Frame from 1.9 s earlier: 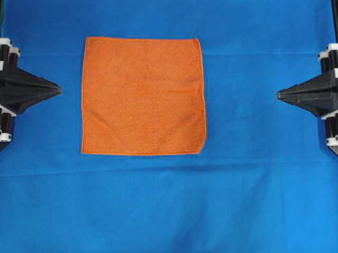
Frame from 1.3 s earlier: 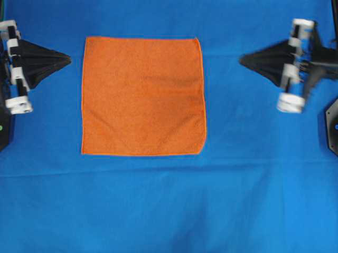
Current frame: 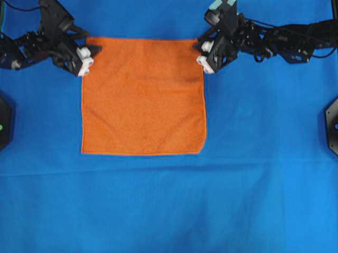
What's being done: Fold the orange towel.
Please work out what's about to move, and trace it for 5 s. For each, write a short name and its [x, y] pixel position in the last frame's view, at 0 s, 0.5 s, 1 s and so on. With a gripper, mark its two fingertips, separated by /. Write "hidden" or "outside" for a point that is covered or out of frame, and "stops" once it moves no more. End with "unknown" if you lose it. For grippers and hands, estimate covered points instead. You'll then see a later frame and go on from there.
orange towel: [143, 96] [143, 96] [143, 96] [143, 99] [143, 116] [143, 121] [143, 123] stops
robot's left gripper: [90, 33]/[103, 48] [96, 42]/[97, 43] [100, 41]/[101, 43] [98, 52]/[99, 54] [97, 102]/[97, 104] [92, 125]/[92, 127] [94, 137]/[94, 139] [96, 124]/[96, 150] [85, 102]/[84, 133] [86, 90]/[90, 119] [89, 86]/[96, 111]
robot's right gripper: [191, 50]/[203, 35] [193, 46]/[198, 39] [192, 41]/[197, 35] [192, 57]/[197, 49] [196, 104]/[199, 94] [200, 130]/[201, 121] [199, 137]/[201, 128] [196, 153]/[201, 123] [200, 130]/[205, 100] [198, 108]/[206, 80] [195, 110]/[204, 85]

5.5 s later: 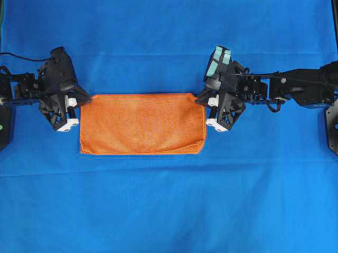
orange towel: [143, 124] [143, 123] [150, 100] [160, 95] [194, 89] [200, 82] [215, 86] [245, 89] [217, 96] [203, 100] [199, 101]
robot's left gripper: [91, 98]/[92, 100] [92, 96]/[92, 98] [89, 82]/[90, 85] [99, 91]/[100, 94] [161, 122]/[161, 125] [205, 135]/[205, 139] [230, 138]/[230, 142] [262, 145]/[261, 148] [204, 153]/[204, 156] [183, 156]/[183, 159] [182, 155]/[181, 171]
robot's right gripper: [195, 105]/[198, 97] [195, 106]/[198, 96] [207, 89]/[210, 78] [213, 85]/[217, 74] [219, 40]/[225, 31] [198, 14]/[204, 5] [213, 16]/[219, 7] [244, 21]/[250, 12] [202, 35]/[207, 27] [183, 39]/[188, 30] [182, 46]/[189, 30]

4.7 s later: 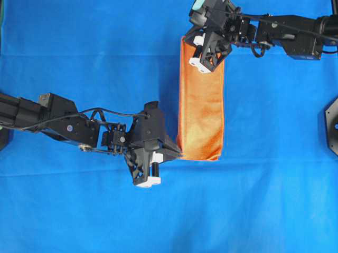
orange towel: [201, 100] [198, 102] [195, 104] [193, 105] [193, 105] [193, 105] [193, 105] [193, 105] [193, 104] [189, 95] [191, 83]
robot's left gripper: [182, 157]/[182, 159] [181, 155]/[180, 174] [153, 136]/[153, 155] [116, 92]/[118, 111] [96, 84]/[97, 104] [123, 62]/[129, 92] [158, 34]/[172, 61] [164, 33]/[177, 56] [173, 47]/[174, 50] [171, 36]/[172, 38] [169, 23]/[170, 25]
robot's right gripper: [183, 41]/[187, 31] [180, 50]/[190, 26] [190, 52]/[200, 28] [223, 81]/[231, 54] [239, 108]/[242, 80] [230, 78]/[242, 49] [216, 58]/[232, 35] [214, 61]/[230, 40] [217, 58]/[222, 51] [215, 50]/[220, 43] [216, 33]/[221, 25]

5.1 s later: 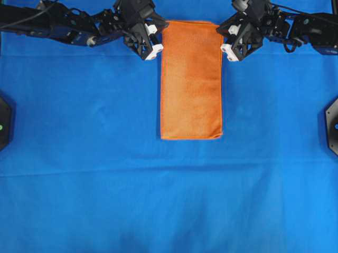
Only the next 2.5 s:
orange towel: [191, 80] [192, 82] [192, 101] [192, 109] stops
robot's left gripper: [170, 20]/[171, 23] [168, 30]/[170, 33] [168, 86]/[168, 89] [165, 118]/[165, 121] [167, 123]/[167, 127] [162, 110]/[161, 137]
robot's right gripper: [216, 32]/[222, 25] [217, 40]/[222, 30] [220, 91]/[223, 81] [219, 120]/[221, 110] [217, 128]/[219, 118] [213, 135]/[219, 109]

